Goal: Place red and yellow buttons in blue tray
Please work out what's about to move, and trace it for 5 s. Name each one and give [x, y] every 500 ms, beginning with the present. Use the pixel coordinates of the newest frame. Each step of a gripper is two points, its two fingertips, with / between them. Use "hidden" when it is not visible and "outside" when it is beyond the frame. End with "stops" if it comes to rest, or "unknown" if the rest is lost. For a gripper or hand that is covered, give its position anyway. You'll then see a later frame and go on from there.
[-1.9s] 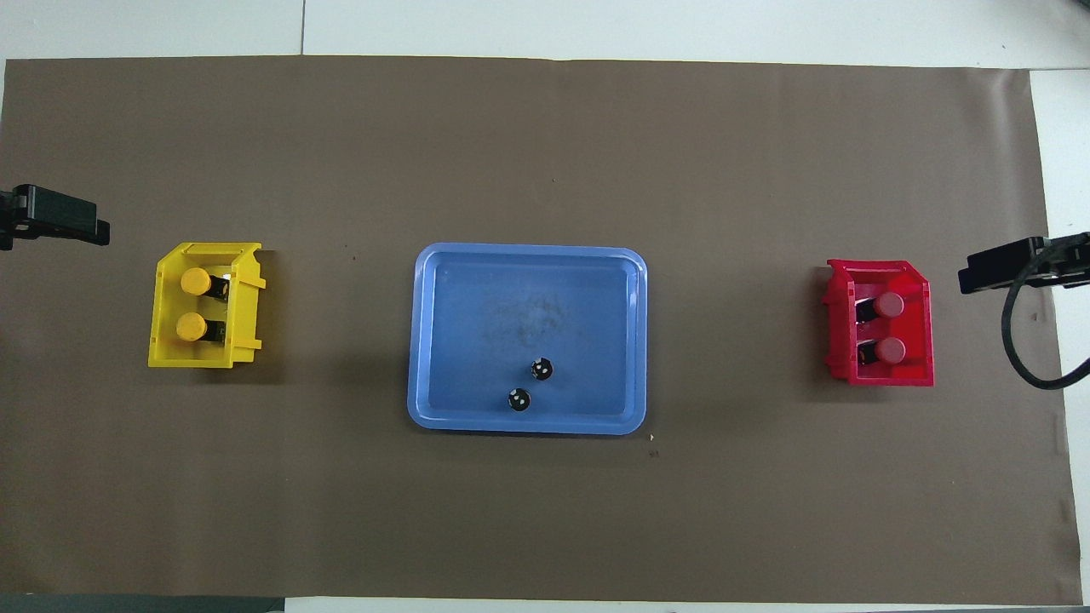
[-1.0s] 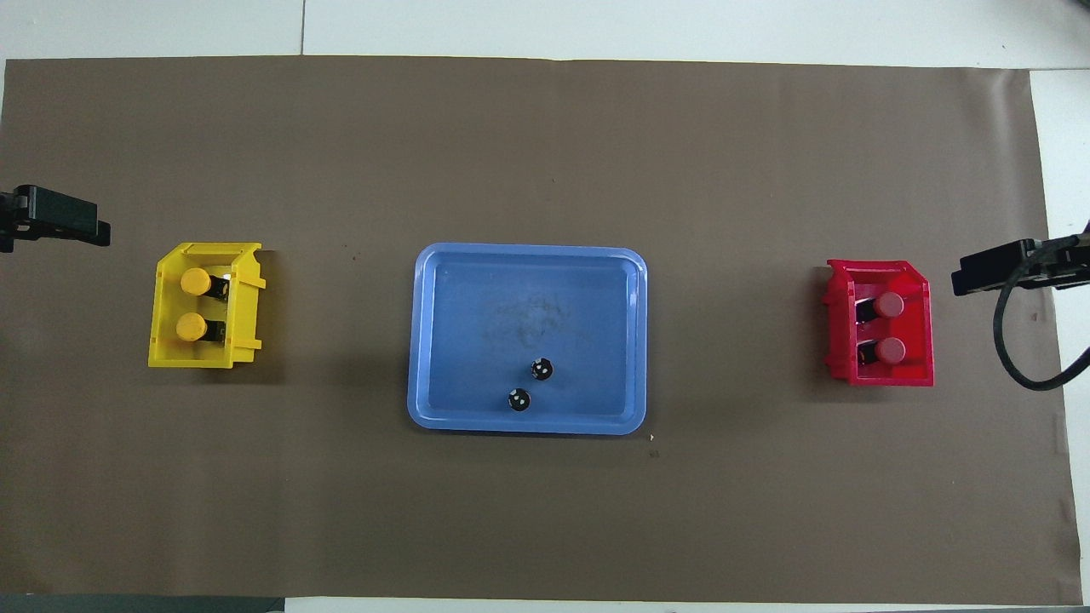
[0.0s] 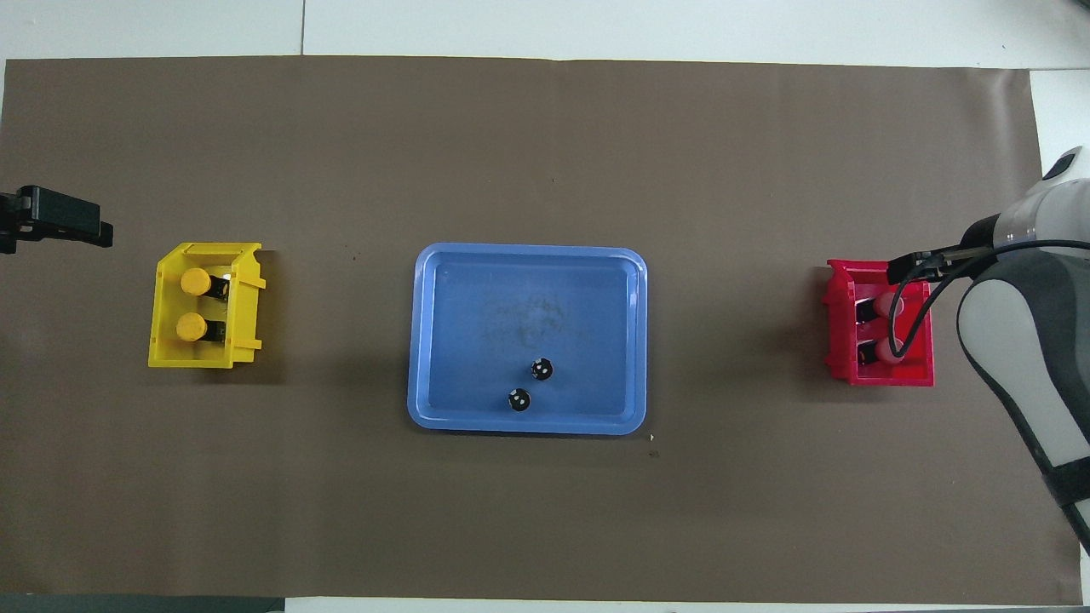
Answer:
red button: [881, 306] [881, 306] [881, 306] [881, 306] [884, 301] [876, 261] [643, 260] hidden hidden hidden [538, 301]
robot's left gripper: [100, 233]/[9, 241] [90, 230]/outside [96, 249]/[7, 259] [97, 251]/[8, 261] [88, 253]/outside [93, 251]/[5, 262] [167, 256]/[104, 264] [201, 253]/[152, 259] [212, 265]/[165, 271] [218, 274]/[171, 280] [218, 281]/[183, 286]
robot's right gripper: [945, 269]/[893, 275] [914, 280]/[867, 285] [911, 288]/[867, 293] [907, 296]/[867, 301] [895, 299]/[868, 303] [917, 248]/[885, 254] [667, 246]/[634, 246] [561, 278]/[532, 278] [552, 296]/[525, 296] [564, 282]/[516, 280] [792, 237]/[731, 241]

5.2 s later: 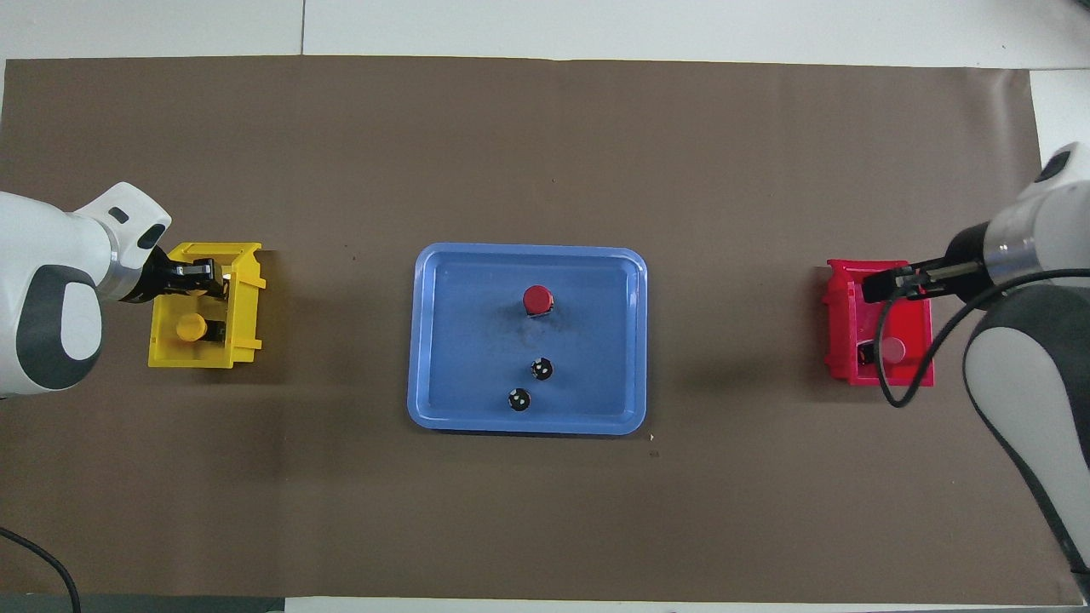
red button: [882, 351] [882, 351] [882, 351] [882, 351] [882, 351] [882, 351] [895, 296] [680, 261] hidden hidden [605, 301]
yellow button: [204, 283] [174, 249] [401, 277] hidden hidden [492, 308] stops
robot's left gripper: [215, 281]/[188, 285] [175, 241]/[143, 247] [446, 273]/[419, 284] [498, 301]/[473, 311] [507, 297]/[470, 312] [473, 280]/[419, 302] [252, 259]/[179, 266] [188, 279]/[135, 282] [208, 315]/[156, 316] [217, 321]/[167, 323] [203, 323]/[174, 324]
robot's right gripper: [925, 283]/[867, 291] [922, 327]/[880, 335] [925, 325]/[886, 333] [912, 329]/[875, 337] [906, 338]/[871, 346] [899, 343]/[872, 349] [929, 282]/[900, 290] [697, 238]/[664, 240] [631, 280]/[602, 280] [625, 298]/[594, 299] [734, 237]/[662, 230]

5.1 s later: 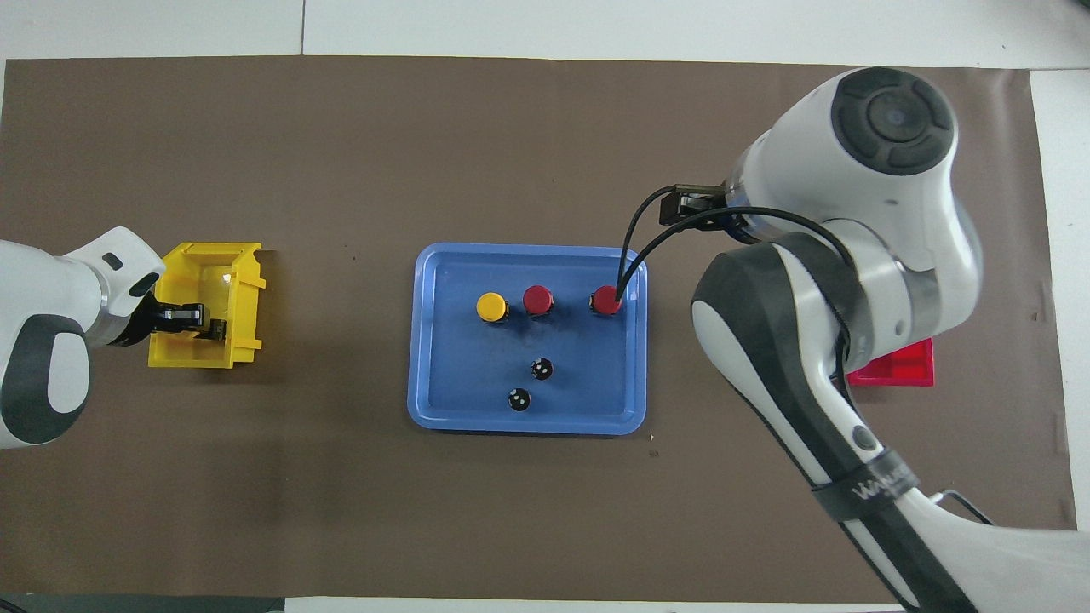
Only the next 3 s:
yellow button: [199, 327] [205, 281] [395, 294] [444, 311] stops
robot's left gripper: [201, 322]/[173, 323] [197, 268]/[163, 274] [425, 284]/[398, 295] [455, 296]/[429, 307] [447, 308]/[421, 319] [455, 288]/[402, 310] [370, 261]/[294, 278]
robot's right gripper: [761, 232]/[686, 222] [994, 256]/[897, 249] outside/[1012, 286] stops

